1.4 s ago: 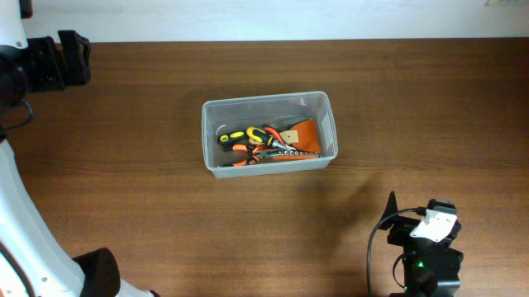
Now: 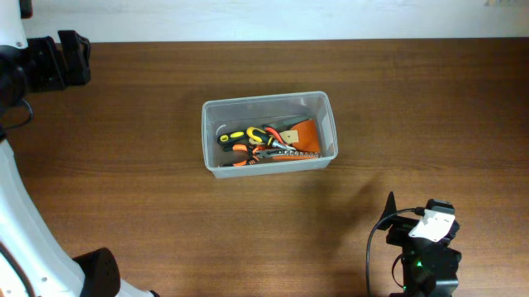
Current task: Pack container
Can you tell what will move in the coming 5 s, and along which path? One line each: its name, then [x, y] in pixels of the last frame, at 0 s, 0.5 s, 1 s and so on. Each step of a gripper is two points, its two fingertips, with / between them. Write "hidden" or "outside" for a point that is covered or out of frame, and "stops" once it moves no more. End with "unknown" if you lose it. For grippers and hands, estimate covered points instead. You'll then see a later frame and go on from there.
robot's left gripper: [26, 46]/[88, 43] [28, 26]/[103, 34] [105, 131]/[168, 148] [123, 176]/[175, 183] [136, 185]/[183, 190] [140, 187]/[186, 192] stops

